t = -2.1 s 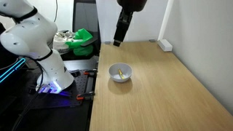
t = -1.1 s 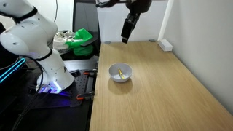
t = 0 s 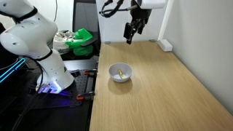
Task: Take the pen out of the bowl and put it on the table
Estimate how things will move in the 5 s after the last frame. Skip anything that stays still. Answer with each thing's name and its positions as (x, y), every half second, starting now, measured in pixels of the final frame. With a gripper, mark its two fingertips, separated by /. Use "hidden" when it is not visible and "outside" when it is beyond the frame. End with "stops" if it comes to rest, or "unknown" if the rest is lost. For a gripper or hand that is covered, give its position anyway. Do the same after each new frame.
gripper: (130, 43)/(139, 34) (121, 45)/(133, 38) (121, 50)/(133, 44) (119, 55)/(131, 49) (115, 57)/(128, 53) (115, 61)/(128, 58) (120, 67)/(131, 64) (119, 72)/(131, 68) stops

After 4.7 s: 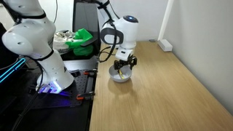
yellow pen: (121, 74) (121, 74) (121, 74) (121, 74) (121, 74) (122, 74) (123, 74) (127, 71) (132, 68) (139, 64) (152, 63)
gripper: (119, 72)/(131, 69) (119, 73)/(129, 70) (118, 73)/(126, 71) (117, 75)/(126, 73) (119, 76)/(127, 75) (122, 76)/(124, 76) (122, 76)/(124, 76) (122, 73)/(124, 73) (126, 70)/(128, 69) (138, 65)/(139, 65) (151, 63)/(153, 62)

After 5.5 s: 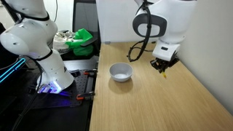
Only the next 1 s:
yellow pen: (162, 72) (166, 83) (168, 90)
gripper: (161, 72)/(163, 71) (167, 80)/(169, 80) (155, 77)/(165, 75)

